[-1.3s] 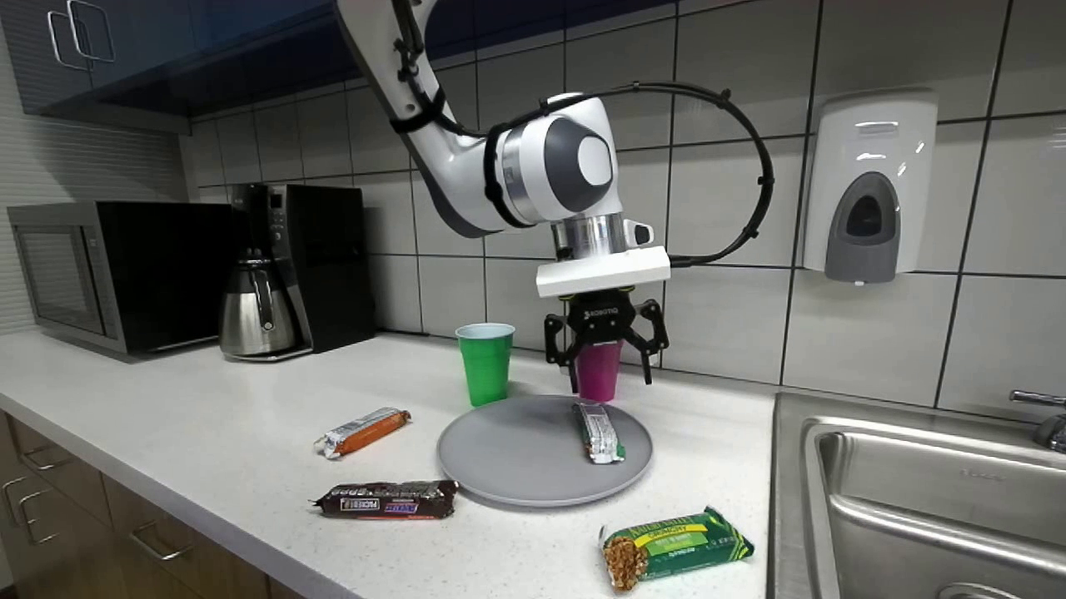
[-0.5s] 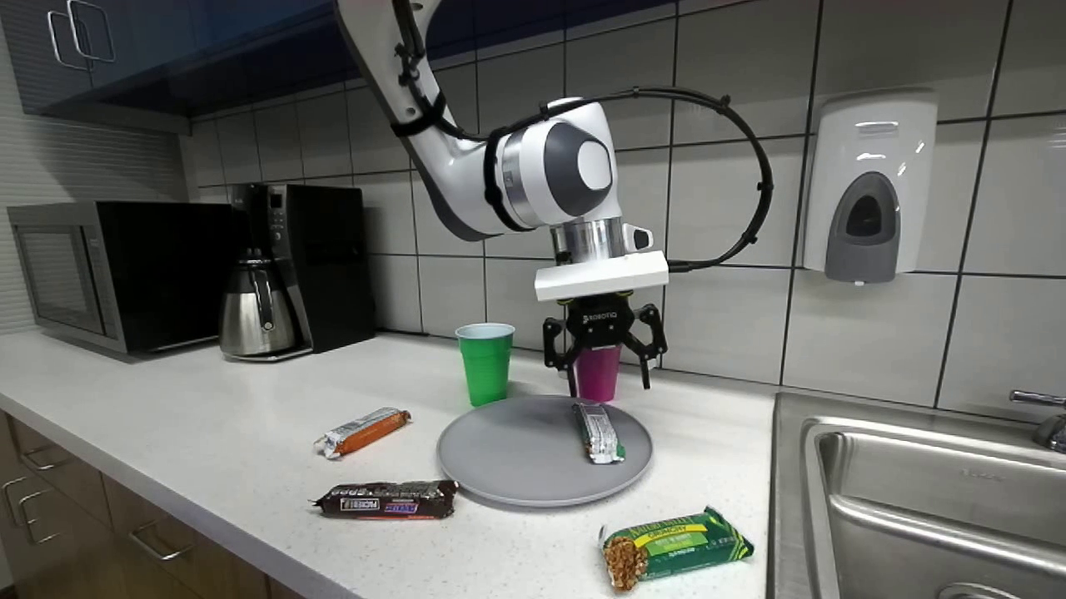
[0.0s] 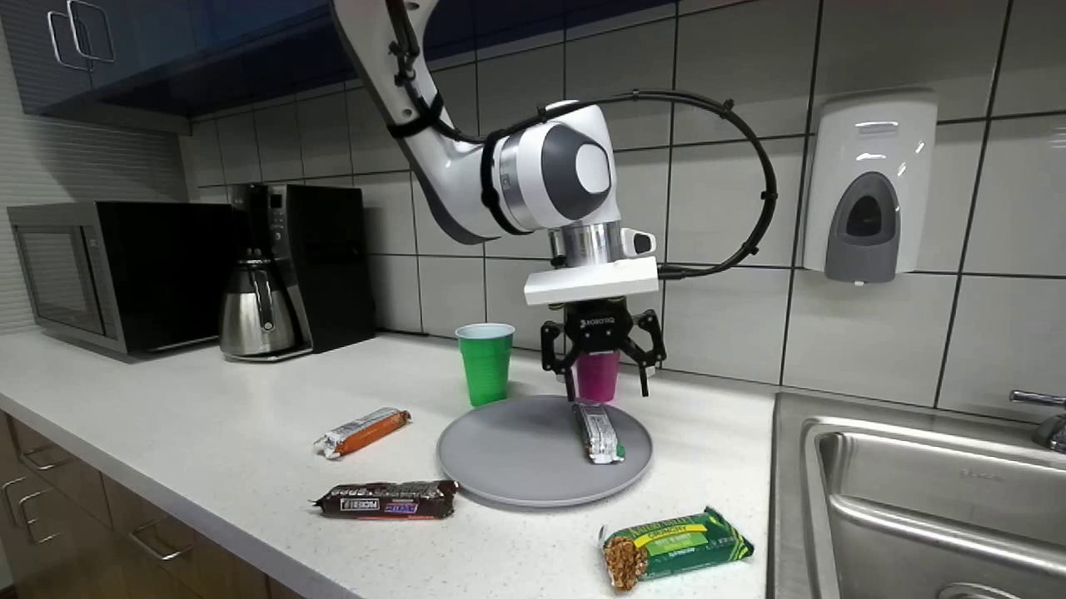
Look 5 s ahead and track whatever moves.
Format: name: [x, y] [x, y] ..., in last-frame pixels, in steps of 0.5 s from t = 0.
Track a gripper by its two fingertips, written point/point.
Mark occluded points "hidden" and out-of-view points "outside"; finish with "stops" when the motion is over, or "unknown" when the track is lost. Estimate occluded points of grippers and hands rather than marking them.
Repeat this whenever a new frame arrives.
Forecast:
gripper: [642, 395]/[575, 401] [655, 391]/[584, 397] [672, 394]/[596, 403] [665, 418]/[589, 421] [665, 439]/[589, 434] [650, 458]/[574, 445] [690, 489]/[609, 464] [723, 527]/[635, 487] [747, 547]/[655, 497] [721, 556]/[639, 502] [731, 554]/[647, 502]

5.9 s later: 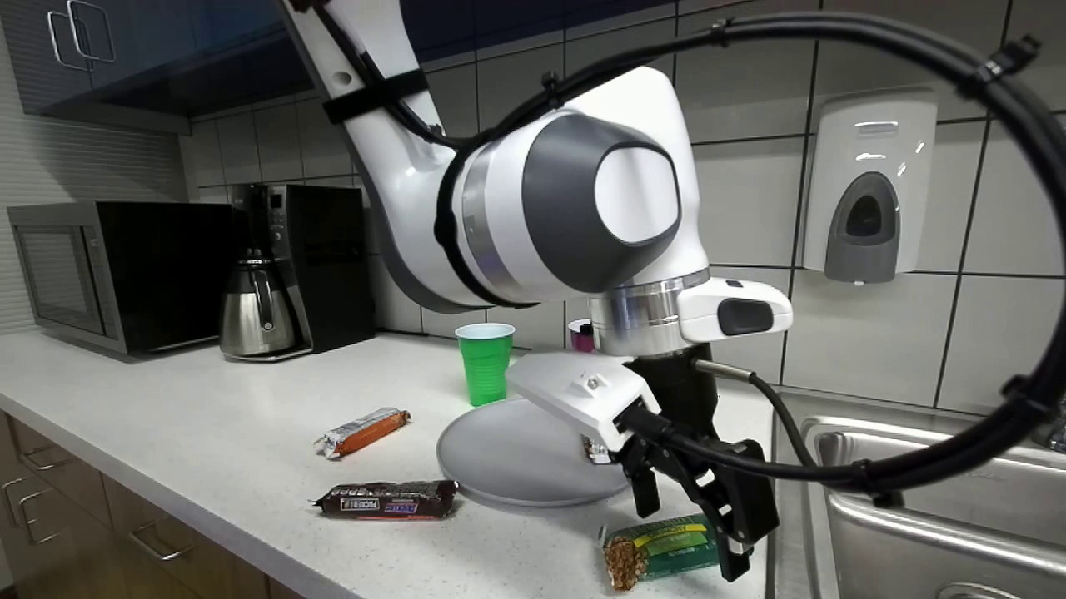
green granola bar: [675, 547] [675, 547] [675, 547] [674, 547] [669, 546] [669, 539] [684, 516] [678, 487] [679, 486] [665, 476] [639, 450]
gripper: [733, 572]/[647, 518] [733, 570]/[647, 517] [722, 564]/[641, 512] [716, 571]/[639, 519] [700, 569]/[648, 532] [689, 557]/[654, 533] [712, 516]/[675, 495] [699, 467]/[662, 452] [699, 470]/[661, 455] [687, 464]/[650, 451] [649, 433]/[616, 423]

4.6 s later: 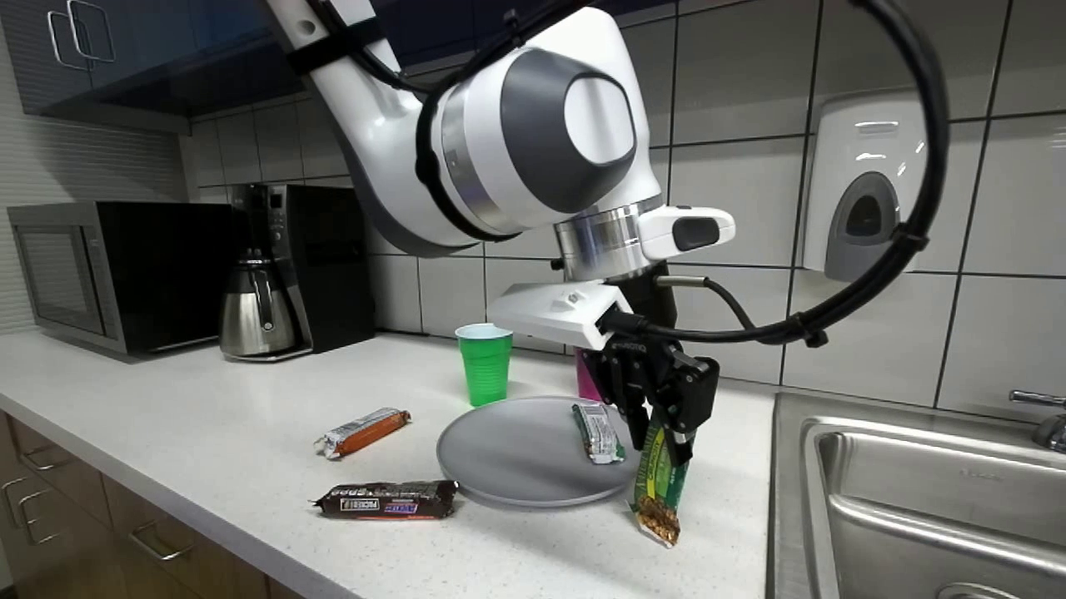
green granola bar: [661, 474] [633, 444] [619, 436] stops
gripper: [680, 461]/[644, 448] [642, 421]/[610, 411] [617, 367]/[587, 361] [600, 368]/[569, 362] [607, 376]/[544, 364] [585, 404]/[518, 386] stops

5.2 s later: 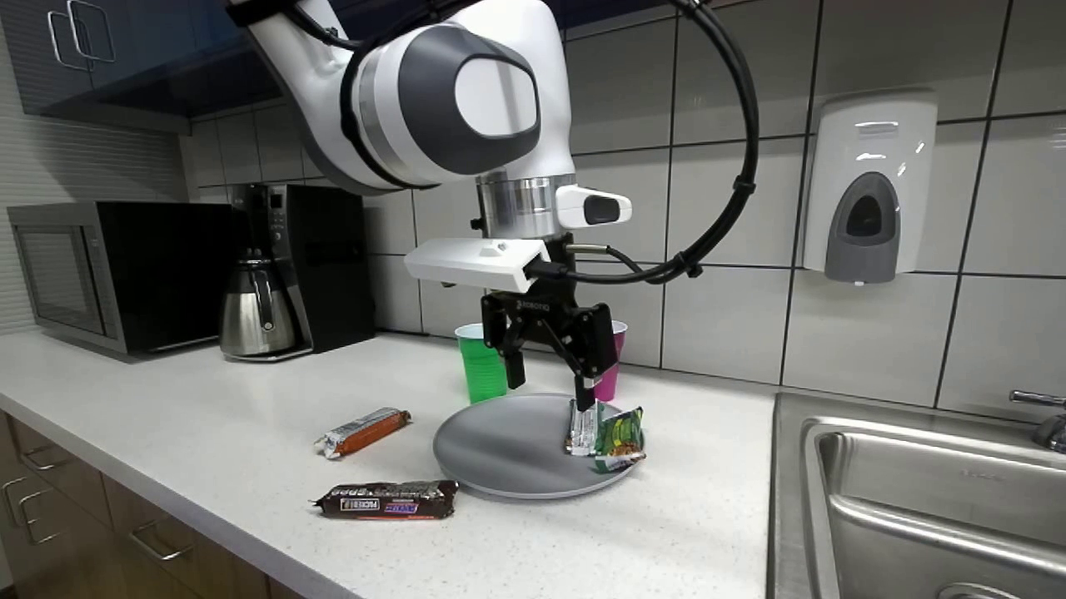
gripper: [584, 406]/[517, 388] [580, 407]/[515, 388] [541, 400]/[482, 378] [491, 416]/[436, 392] [464, 428]/[421, 402] [428, 428]/[398, 400] [416, 423]/[388, 395] [406, 435]/[383, 404] [392, 453]/[382, 418] [389, 475]/[381, 436] [385, 499]/[380, 457]

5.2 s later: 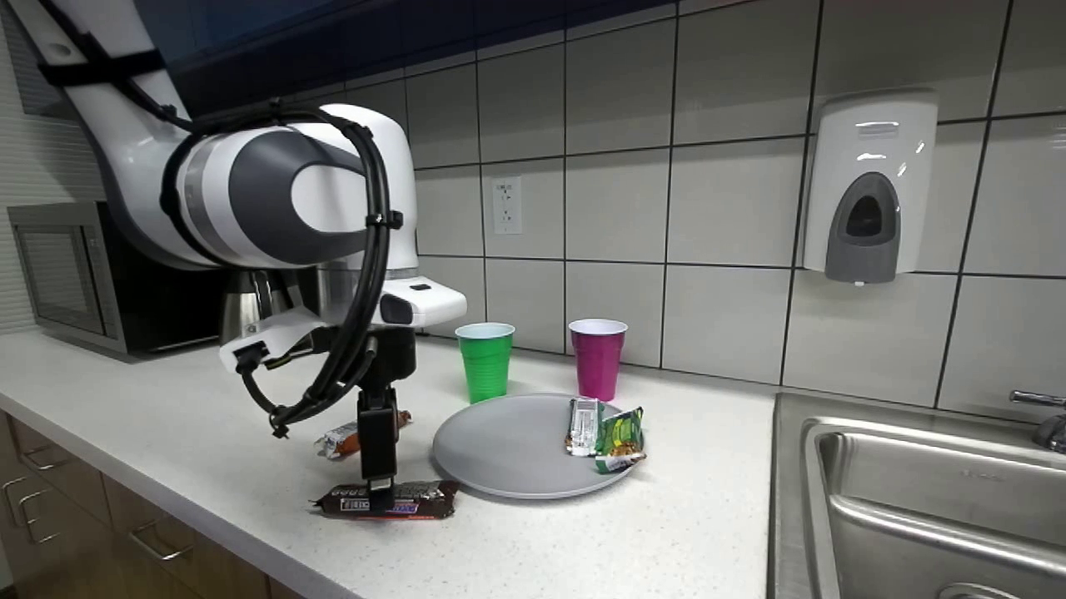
brown Snickers bar: [386, 499] [386, 499] [383, 492] [381, 483] [384, 447] [402, 422] [438, 422] [474, 437] [494, 448] stops
gripper: [383, 504]/[377, 461] [379, 503]/[375, 478] [378, 498]/[377, 490] [376, 491]/[375, 484] [378, 445]/[377, 440] [399, 424]/[398, 419] [432, 422]/[431, 417] [473, 450]/[472, 445] [487, 450]/[486, 443] [484, 451]/[479, 428] [484, 452]/[479, 427]

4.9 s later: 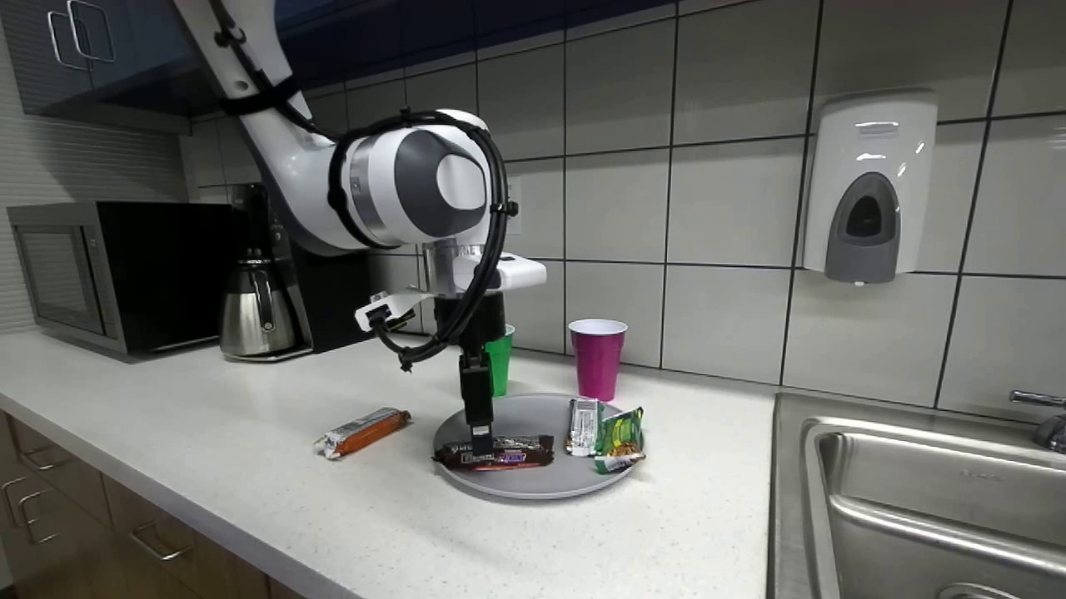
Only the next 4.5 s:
gripper: [484, 452]/[479, 427] [484, 452]/[479, 427] [484, 452]/[479, 427] [485, 448]/[478, 420] [468, 428]/[455, 404] [445, 411]/[426, 391] [422, 405]/[397, 389] [398, 404]/[364, 391] [380, 422]/[342, 410] [381, 431]/[345, 419]

